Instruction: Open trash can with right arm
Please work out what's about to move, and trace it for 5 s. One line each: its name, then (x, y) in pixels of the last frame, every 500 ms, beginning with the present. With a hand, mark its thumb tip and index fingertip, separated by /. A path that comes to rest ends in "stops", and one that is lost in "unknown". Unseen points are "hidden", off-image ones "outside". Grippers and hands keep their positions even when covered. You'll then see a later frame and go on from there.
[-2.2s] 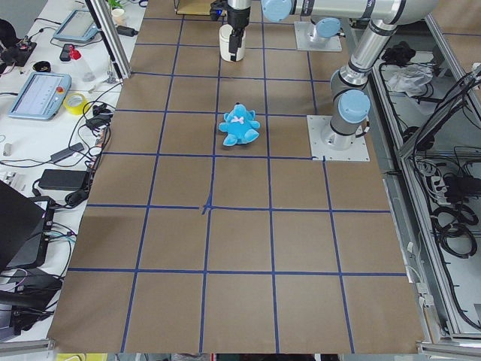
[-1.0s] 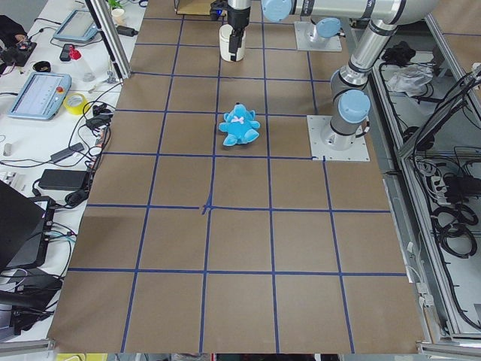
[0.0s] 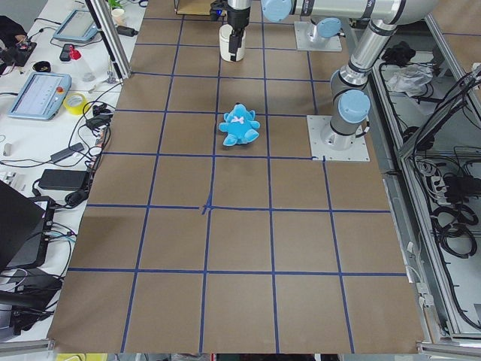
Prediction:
person's hand: (23, 36)/(20, 40) (23, 36)/(20, 40) (23, 36)/(20, 40) (23, 36)/(20, 40) (23, 36)/(20, 40) (23, 36)/(20, 40) (18, 32)/(16, 36) (12, 27)/(10, 32) (6, 22)/(4, 28) outside outside

